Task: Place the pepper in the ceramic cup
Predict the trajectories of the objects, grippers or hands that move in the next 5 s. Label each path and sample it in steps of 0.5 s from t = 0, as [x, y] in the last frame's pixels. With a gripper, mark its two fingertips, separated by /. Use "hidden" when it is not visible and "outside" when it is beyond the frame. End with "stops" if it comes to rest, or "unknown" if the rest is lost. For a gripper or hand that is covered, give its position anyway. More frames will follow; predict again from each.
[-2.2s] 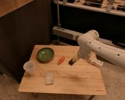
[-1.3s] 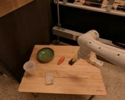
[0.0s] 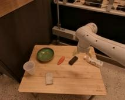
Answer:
robot's right gripper: [89, 56]/[74, 55] [86, 55]/[71, 54] [85, 54]/[70, 54] [83, 53]/[69, 53] [81, 52]/[67, 52] [80, 51]/[66, 51] [74, 51]/[60, 50] [69, 51]/[59, 50] [71, 52]/[59, 51] [69, 55]/[57, 54] [68, 56]/[57, 55]

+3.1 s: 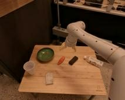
robot's right gripper: [73, 51]/[60, 50] [69, 51]/[59, 50] [70, 52]/[59, 51] [69, 55]/[57, 54] [68, 56]/[57, 55] [68, 57]/[57, 56] [67, 57]/[56, 56] [67, 58]/[56, 57] [66, 58]/[55, 57] stops

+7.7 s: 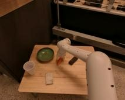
red pepper: [60, 61] [60, 61] [60, 62] [56, 59] [52, 55] [45, 56] [41, 57] [38, 59] [37, 60] [36, 60] [34, 61]
robot's right gripper: [62, 59]/[56, 59] [60, 59]/[59, 59] [61, 59]/[57, 59] [58, 56]/[54, 56] [52, 53]/[47, 53] [43, 53]/[42, 53] [39, 54]/[38, 54] [37, 56]/[36, 56] [35, 57]/[34, 58] [33, 58]/[32, 58] [32, 57]/[31, 58]

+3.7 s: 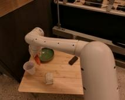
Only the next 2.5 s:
red pepper: [37, 60] [36, 60] [35, 60] [34, 61] [34, 61] [33, 61]
robot's right gripper: [36, 57]/[35, 57] [34, 57]/[33, 58] [33, 57]/[31, 58] [32, 57]/[31, 58] [31, 57]/[30, 58] [31, 57]/[29, 58]

